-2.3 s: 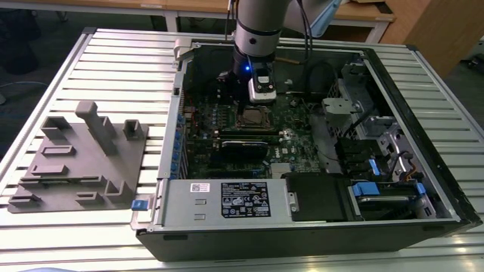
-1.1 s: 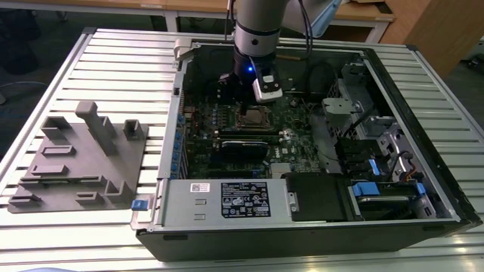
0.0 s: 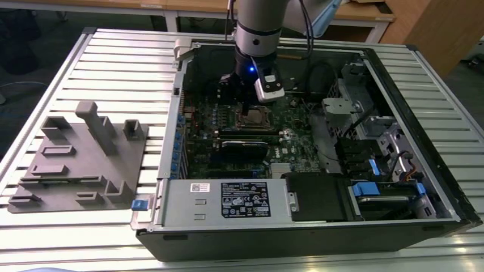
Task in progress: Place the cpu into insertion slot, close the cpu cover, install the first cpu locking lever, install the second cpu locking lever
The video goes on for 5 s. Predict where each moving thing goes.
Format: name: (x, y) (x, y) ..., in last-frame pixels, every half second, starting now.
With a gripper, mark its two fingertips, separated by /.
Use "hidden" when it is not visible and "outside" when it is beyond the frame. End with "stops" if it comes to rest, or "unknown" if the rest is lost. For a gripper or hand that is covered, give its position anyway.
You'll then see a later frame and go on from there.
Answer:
gripper: (246, 112)/(246, 112) (249, 112)/(249, 112) (250, 112)/(250, 112) (250, 113)/(250, 113) (252, 113)/(252, 113) (255, 113)/(255, 113) stops

